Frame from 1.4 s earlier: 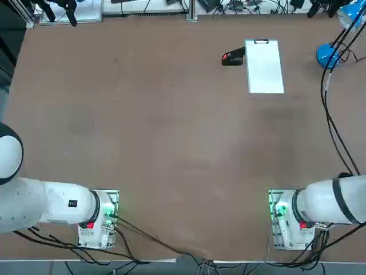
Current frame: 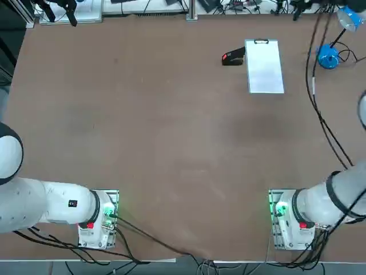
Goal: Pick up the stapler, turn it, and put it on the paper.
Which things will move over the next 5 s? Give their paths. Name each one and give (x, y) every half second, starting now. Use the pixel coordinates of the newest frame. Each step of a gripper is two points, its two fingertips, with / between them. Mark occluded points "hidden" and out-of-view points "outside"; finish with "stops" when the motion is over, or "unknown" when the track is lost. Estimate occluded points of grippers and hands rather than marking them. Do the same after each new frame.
black stapler with red tip: (234, 57) (234, 57) (234, 57) (234, 57) (234, 57) (234, 57) (234, 57) (234, 57) (234, 57) (236, 51) (249, 50)
right gripper: (295, 20)/(315, 15) (263, 21)/(277, 28) (245, 26)/(252, 40) (241, 33)/(245, 48) (237, 37)/(241, 53) (235, 42)/(240, 56) (233, 48)/(238, 60) (234, 50)/(238, 60) (235, 52)/(237, 59) (236, 46)/(240, 53) (247, 46)/(252, 50)

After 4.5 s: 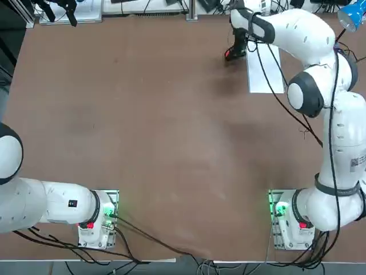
black stapler with red tip: (236, 51) (249, 50) (262, 50) (268, 56) (270, 58) (268, 59) (266, 60) stops
right gripper: (236, 46)/(240, 53) (247, 46)/(252, 50) (259, 46)/(265, 48) (264, 52)/(272, 53) (265, 54)/(273, 55) (264, 55)/(271, 56) (262, 56)/(270, 57) (260, 57)/(268, 58) (261, 57)/(269, 58) (261, 57)/(270, 59) (260, 55)/(273, 58)

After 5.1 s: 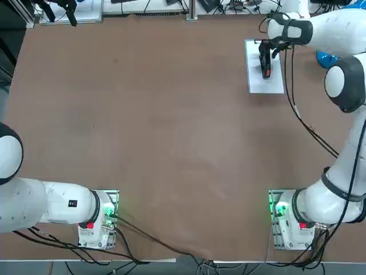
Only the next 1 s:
right gripper: (260, 54)/(273, 57) (273, 38)/(289, 37) (296, 19)/(314, 19)

